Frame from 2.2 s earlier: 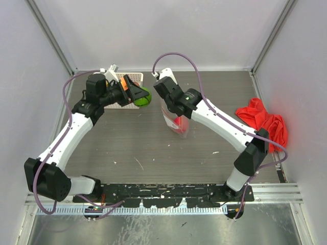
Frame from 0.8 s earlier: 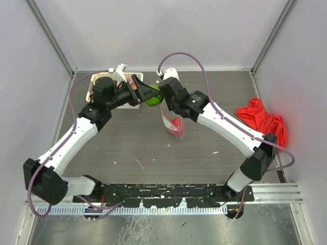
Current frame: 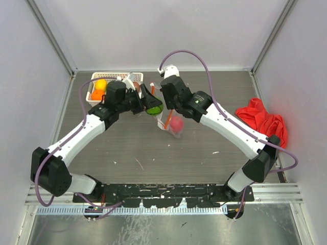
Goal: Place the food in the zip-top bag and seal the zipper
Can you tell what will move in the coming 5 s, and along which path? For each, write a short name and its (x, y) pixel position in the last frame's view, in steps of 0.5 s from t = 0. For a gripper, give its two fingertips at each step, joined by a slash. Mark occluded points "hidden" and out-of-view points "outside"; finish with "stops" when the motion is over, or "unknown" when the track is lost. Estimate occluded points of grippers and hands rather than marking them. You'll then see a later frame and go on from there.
green toy watermelon: (154, 106) (155, 105) (157, 104) (158, 106) (157, 110) (155, 106) (156, 105) (158, 106) (160, 112) (160, 116) (155, 112)
red apple: (176, 124) (172, 125) (170, 126) (171, 126) (171, 126) (171, 126) stops
robot's left gripper: (150, 108)/(161, 103) (151, 107)/(164, 105) (152, 103)/(164, 102) (153, 109)/(166, 109) (147, 111)/(163, 112) (146, 105)/(161, 105) (152, 104)/(162, 101) (154, 107)/(164, 103) (156, 116)/(168, 113) (153, 116)/(168, 115) (149, 114)/(165, 113)
robot's right gripper: (170, 99)/(170, 99) (165, 100)/(165, 100) (166, 101)/(167, 100) (165, 102)/(166, 102) (164, 102)/(164, 102) (164, 104)/(165, 104) (166, 104)/(167, 104) (167, 104)/(167, 103) (163, 105)/(163, 105) stops

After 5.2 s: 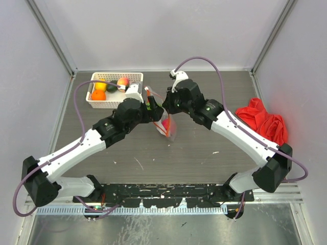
green toy watermelon: (153, 110) (151, 110) (149, 111) (143, 108) (137, 111) (137, 115) (141, 113) (144, 112) (145, 114) (145, 116) (146, 116)
clear zip-top bag with orange zipper: (162, 114) (162, 115) (164, 114) (167, 110) (165, 116) (162, 121) (162, 121) (162, 121) (161, 122) stops
robot's left gripper: (146, 111)/(162, 109) (142, 113)/(158, 112) (143, 113)/(158, 112) (137, 106)/(151, 103) (130, 108)/(144, 104) (129, 118)/(142, 113) (134, 114)/(145, 109) (139, 111)/(150, 105) (141, 110)/(150, 103) (140, 118)/(152, 112) (140, 118)/(152, 112)
robot's right gripper: (163, 105)/(163, 105) (166, 107)/(167, 107) (169, 109)/(169, 109) (173, 97)/(173, 97) (165, 107)/(165, 107) (155, 115)/(155, 114) (156, 113)/(156, 112) (157, 112)/(157, 112) (158, 112)/(158, 112) (156, 111)/(156, 111) (155, 112)/(155, 112)

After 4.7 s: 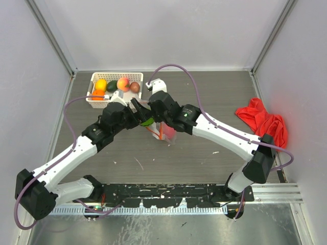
green toy watermelon: (146, 117) (147, 116) (151, 116) (149, 115) (149, 115) (151, 116) (155, 125) (157, 129) (156, 128) (159, 129) (164, 129)
clear zip-top bag with orange zipper: (159, 124) (160, 123) (162, 124) (162, 123) (162, 123) (164, 123) (166, 125) stops
red apple: (169, 131) (169, 131) (169, 132) (170, 132) (170, 132) (171, 132) (172, 131) (173, 130) stops
robot's left gripper: (140, 119)/(152, 113) (141, 117)/(154, 111) (143, 120)/(158, 117) (138, 117)/(154, 116) (141, 113)/(157, 110) (146, 116)/(161, 111) (148, 116)/(163, 111) (145, 116)/(159, 112) (130, 126)/(142, 119) (135, 137)/(147, 131) (145, 133)/(155, 126)
robot's right gripper: (155, 112)/(155, 111) (156, 111)/(156, 111) (157, 113)/(157, 113) (158, 115)/(158, 115) (159, 117)/(159, 117) (163, 115)/(163, 115) (161, 115)/(162, 115) stops

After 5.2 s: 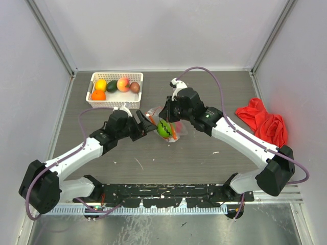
red apple: (175, 128) (175, 129) (174, 130) (173, 131) (171, 131) (171, 130) (171, 129) hidden (186, 126) (183, 127) (178, 131)
robot's left gripper: (147, 133)/(157, 127) (150, 131)/(157, 125) (152, 129)/(157, 124) (153, 127)/(154, 126) (150, 125)/(150, 124) (148, 121)/(148, 121) (149, 115)/(149, 115) (154, 125)/(154, 125) (153, 125)/(154, 125) (153, 118)/(153, 118) (157, 122)/(158, 122)
robot's right gripper: (160, 115)/(160, 115) (159, 115)/(160, 115) (158, 115)/(158, 115) (161, 113)/(161, 113) (166, 113)/(167, 113) (174, 109)/(175, 109) (179, 100)/(180, 100) (176, 107)/(177, 107) (167, 109)/(167, 109) (184, 99)/(184, 99) (185, 109)/(185, 109)

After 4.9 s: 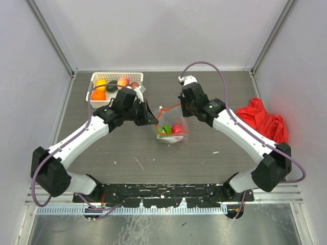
green toy watermelon: (164, 132) (167, 126) (172, 118) (170, 118) (155, 113) (168, 116) (164, 112) (171, 113) (180, 113) (181, 113) (184, 110)
clear zip-top bag with orange zipper: (172, 125) (172, 121) (173, 116) (172, 116) (165, 112) (170, 116) (168, 112) (172, 113) (178, 114) (181, 114) (184, 112)
red apple: (177, 131) (179, 131) (181, 132) (179, 131) (158, 129) (168, 133) (164, 130) (170, 129) (178, 128) (181, 128) (185, 126)
robot's left gripper: (157, 122)/(158, 122) (153, 116)/(160, 115) (151, 118)/(162, 116) (159, 114)/(161, 113) (164, 102)/(164, 102) (163, 108)/(163, 108) (163, 106)/(163, 106) (161, 108)/(162, 108) (162, 108)/(165, 109) (146, 98)/(157, 99) (122, 93)/(136, 90)
robot's right gripper: (185, 109)/(185, 109) (183, 103)/(183, 103) (180, 103)/(180, 103) (179, 104)/(179, 104) (186, 103)/(187, 103) (179, 103)/(187, 101) (178, 95)/(178, 94) (184, 91)/(185, 91) (186, 97)/(187, 97) (187, 98)/(188, 98) (190, 94)/(191, 94)

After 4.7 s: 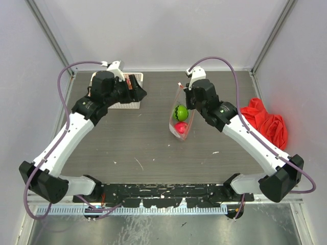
brown round fruit: hidden (135, 87) (135, 87) (135, 88) (135, 88) (135, 89) (135, 89) (134, 90) (132, 90) (136, 89) (145, 88)
robot's left gripper: (132, 94)/(145, 92) (121, 93)/(135, 88) (124, 90)/(136, 86) (128, 87)/(138, 84) (130, 81)/(140, 81) (130, 86)/(140, 85) (130, 88)/(139, 87) (130, 91)/(138, 90) (127, 89)/(135, 88) (131, 87)/(139, 85) (141, 86)/(149, 86)
robot's right gripper: (188, 97)/(188, 97) (192, 93)/(192, 93) (189, 97)/(190, 97) (187, 99)/(188, 99) stops

